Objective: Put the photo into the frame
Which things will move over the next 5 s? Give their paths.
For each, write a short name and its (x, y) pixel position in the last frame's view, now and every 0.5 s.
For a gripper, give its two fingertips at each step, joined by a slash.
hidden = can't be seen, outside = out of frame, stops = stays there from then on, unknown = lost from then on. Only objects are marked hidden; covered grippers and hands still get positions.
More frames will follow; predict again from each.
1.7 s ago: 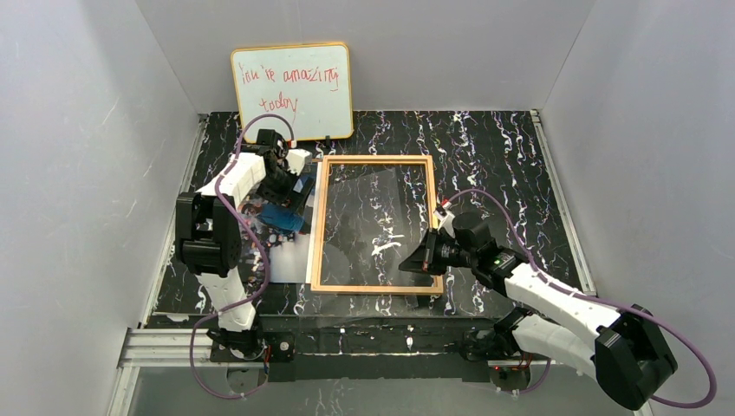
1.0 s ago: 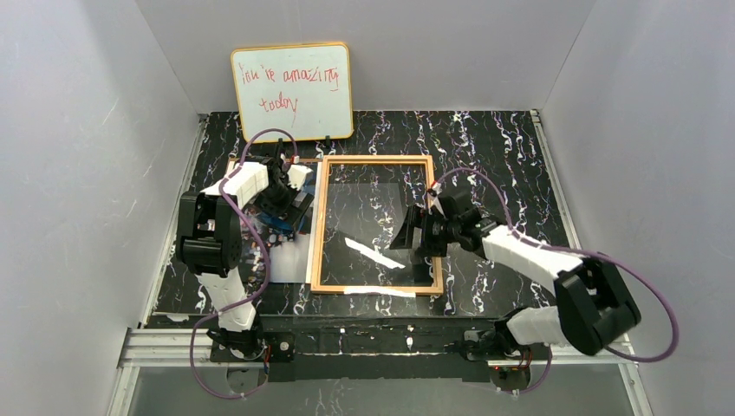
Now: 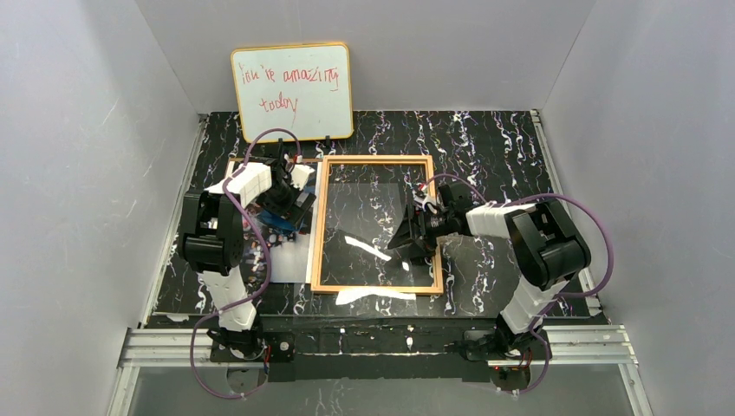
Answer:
clear plastic sheet: (367, 245) (366, 243) (365, 239) (371, 230) (373, 221) stops
robot's left gripper: (274, 214)/(299, 228) (274, 213)/(299, 229) (274, 213)/(299, 229) (274, 190)/(300, 206) (276, 191)/(301, 206) (277, 194)/(303, 209) stops
robot's right gripper: (388, 247)/(402, 257) (386, 244)/(391, 250) (383, 246)/(383, 246) (396, 232)/(396, 232) (400, 223)/(400, 223) (404, 221)/(404, 221) (407, 221)/(407, 221) stops

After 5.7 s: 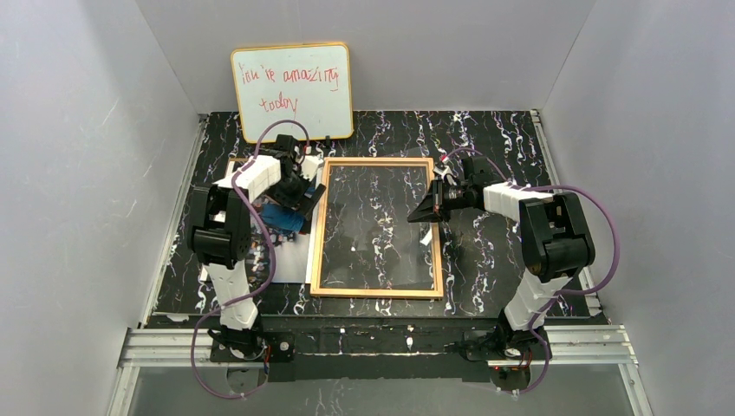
robot's right gripper: (407, 219)/(407, 219) (407, 218)/(407, 218) (403, 209)/(403, 209) (399, 207)/(399, 207) (393, 204)/(393, 204) (394, 205)/(394, 205) (398, 207)/(398, 207) (399, 212)/(399, 212) (399, 214)/(399, 214) (390, 211)/(390, 211) (403, 212)/(403, 212)

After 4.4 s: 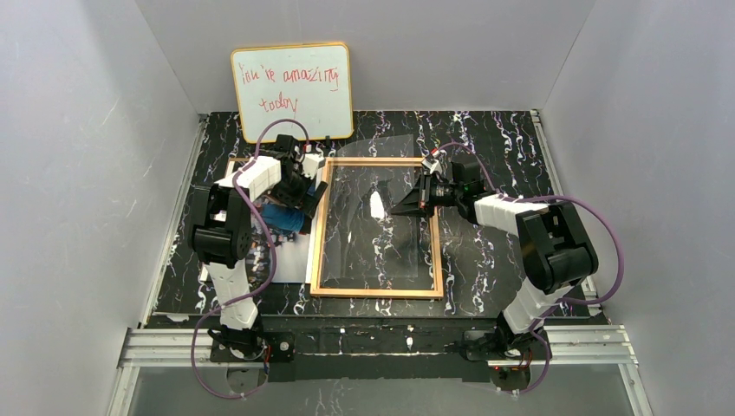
clear plastic sheet: (370, 210) (372, 215) (374, 217) (377, 225) (375, 221) (374, 221) (375, 223) stops
robot's right gripper: (390, 211)/(390, 211) (403, 212)/(403, 212) (405, 215)/(405, 215) (408, 220)/(408, 220) (403, 216)/(403, 216) (404, 217)/(404, 217) (403, 219)/(403, 219) (399, 222)/(416, 227) (403, 221)/(426, 227) (407, 217)/(431, 222) (412, 212)/(438, 216)

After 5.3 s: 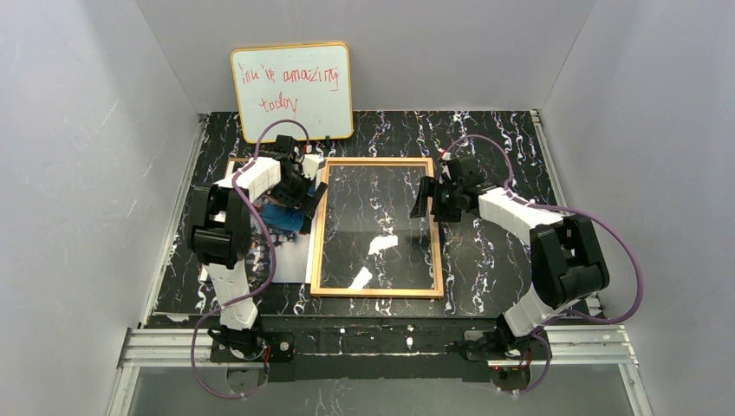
robot's right gripper: (412, 216)/(434, 219) (412, 221)/(432, 224) (409, 223)/(431, 224) (409, 220)/(431, 222) (409, 219)/(432, 221) (410, 199)/(436, 201) (412, 218)/(436, 222) (409, 218)/(434, 222) (413, 190)/(440, 197) (412, 200)/(438, 206) (410, 192)/(436, 196)

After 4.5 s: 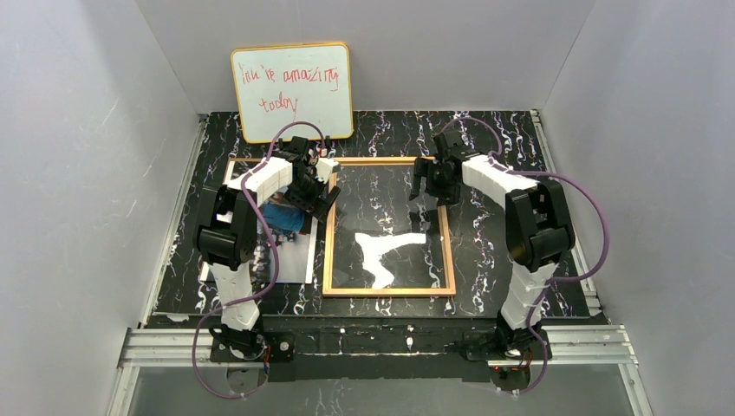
wooden picture frame: (387, 226) (387, 226) (387, 226) (390, 226) (387, 226) (377, 215) (382, 212) (377, 207) (371, 202) stops
clear plastic sheet: (387, 226) (387, 226) (387, 226) (390, 226) (387, 226) (377, 215) (381, 211) (376, 206) (370, 202) stops
robot's left gripper: (303, 208)/(326, 222) (303, 208)/(326, 222) (304, 208)/(326, 222) (305, 207)/(328, 221) (305, 203)/(326, 219) (295, 199)/(316, 214) (310, 201)/(330, 217) (316, 161)/(340, 178) (368, 160)/(389, 183) (353, 173)/(379, 198) (348, 188)/(365, 205)
robot's right gripper: (412, 199)/(438, 204) (410, 192)/(435, 196) (411, 175)/(438, 181) (431, 218)/(458, 226) (424, 211)/(445, 225) (420, 195)/(427, 213) (403, 186)/(403, 201) (399, 171)/(399, 186) (379, 160)/(380, 174) (370, 158)/(372, 171) (373, 162)/(377, 175)

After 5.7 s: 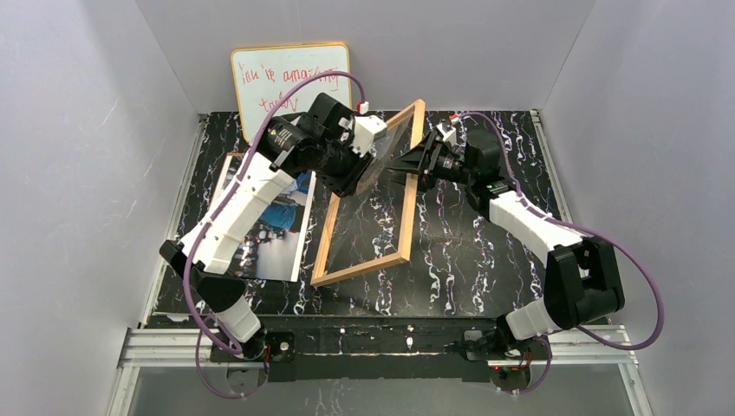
wooden picture frame: (372, 201) (379, 205) (382, 214) (385, 220) stops
clear plastic sheet: (370, 197) (367, 185) (360, 165) (359, 162) (361, 163) (363, 165) (369, 173) (378, 194) (382, 217) stops
robot's left gripper: (345, 184)/(354, 192) (335, 182)/(337, 183) (324, 147)/(326, 148) (301, 129)/(303, 131) (301, 127)/(303, 128) (309, 114)/(311, 116) (338, 155)/(339, 157) (354, 220)/(355, 222) (363, 247)/(364, 249) (365, 250)/(366, 252) (367, 253)/(368, 254)
robot's right gripper: (387, 164)/(391, 176) (399, 182)/(406, 190) (419, 215)/(424, 218) (429, 226)/(434, 228) (426, 217)/(448, 224) (430, 193)/(456, 203) (414, 167)/(432, 183) (420, 195)/(433, 216) (406, 207)/(419, 228) (411, 218)/(426, 240) (406, 230)/(421, 250)

